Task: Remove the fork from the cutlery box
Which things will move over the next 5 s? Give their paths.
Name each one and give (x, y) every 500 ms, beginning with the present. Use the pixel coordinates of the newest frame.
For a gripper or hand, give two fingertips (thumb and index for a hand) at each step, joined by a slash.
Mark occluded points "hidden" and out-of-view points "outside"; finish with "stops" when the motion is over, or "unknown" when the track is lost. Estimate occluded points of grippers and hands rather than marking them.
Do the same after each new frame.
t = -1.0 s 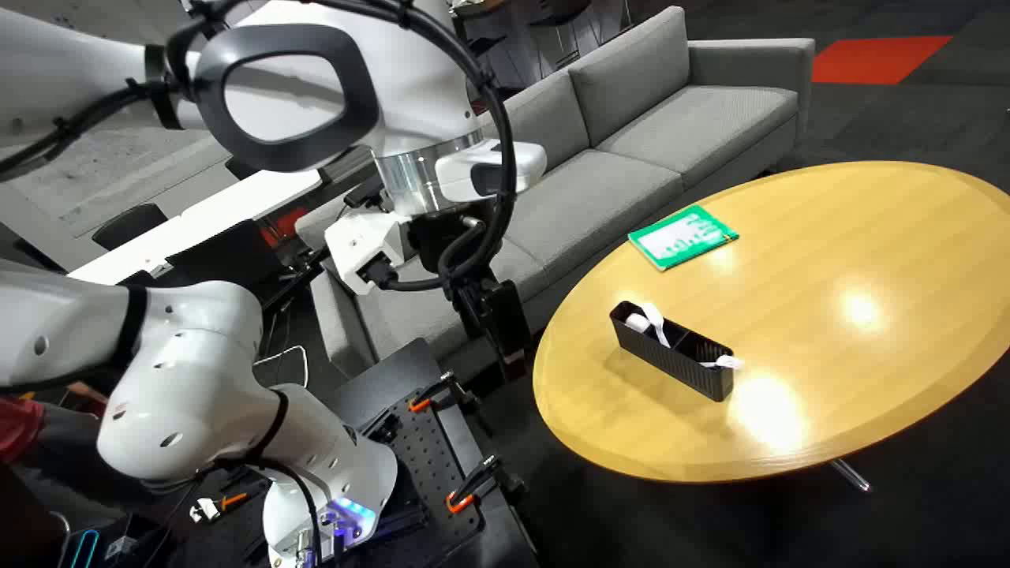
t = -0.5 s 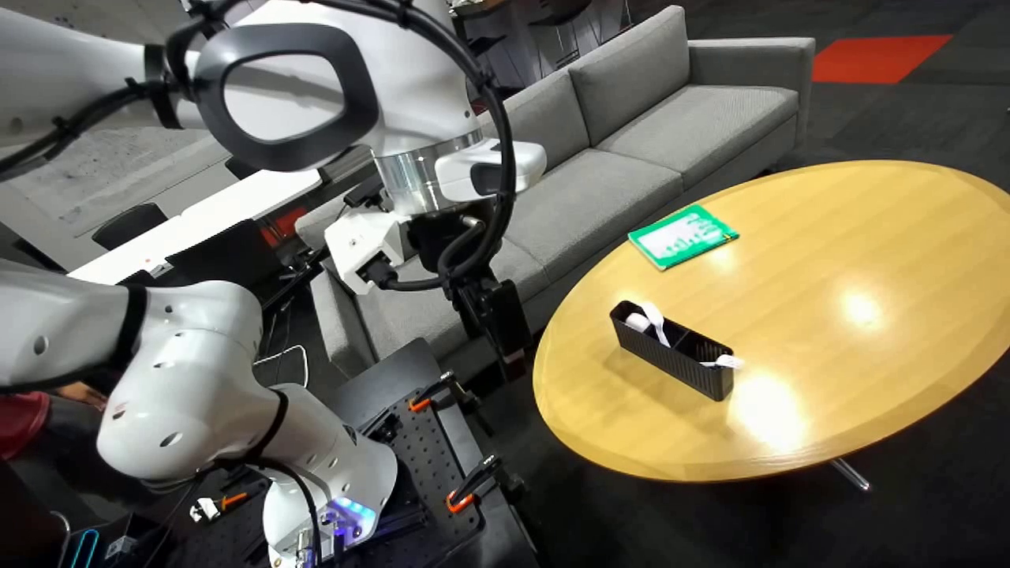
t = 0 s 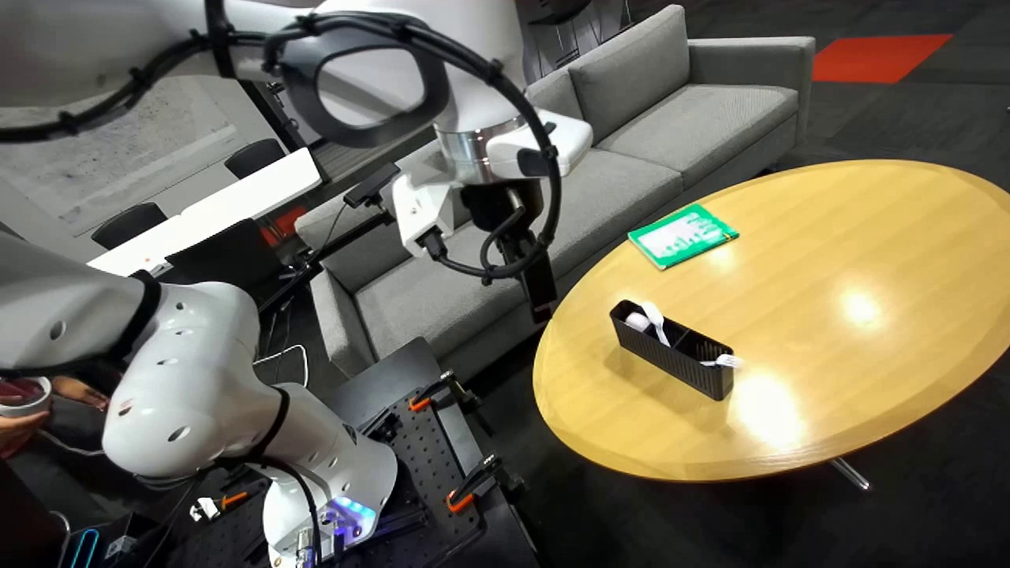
gripper: (543, 320)/(517, 279) (632, 283)/(622, 241) (649, 288)/(650, 249) (645, 291)/(651, 253) (657, 307)/(680, 272) (680, 344)/(706, 310) (682, 345)/(703, 316) (694, 351)/(706, 333) (708, 358)/(719, 342) stops

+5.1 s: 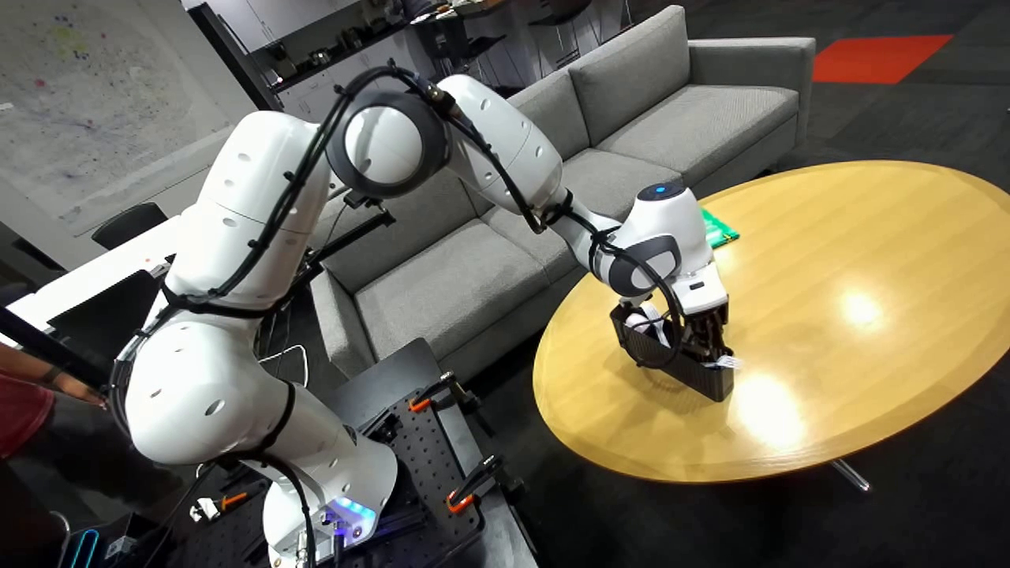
white plastic fork: (715, 364) (715, 364) (718, 361) (725, 360) (728, 358) (731, 348) (713, 338) (657, 352) (625, 352) (601, 353) (608, 359)
human hand: (98, 394)/(109, 407) (99, 396)/(110, 409) (99, 396)/(110, 409) (103, 396)/(112, 409) (104, 398)/(114, 410) (97, 393)/(108, 405) (91, 389)/(103, 400) (91, 380)/(104, 391) (104, 369)/(117, 383) (115, 361)/(128, 376) (116, 359)/(128, 375)
gripper: (712, 359)/(720, 347) (711, 364)/(718, 353) (716, 366)/(722, 356) (724, 366)/(732, 356) (729, 363)/(735, 354) (733, 352)/(739, 343) (714, 341)/(721, 331) (655, 359)/(662, 350) (602, 364)/(610, 356) (604, 360)/(611, 353) (611, 367)/(618, 360)

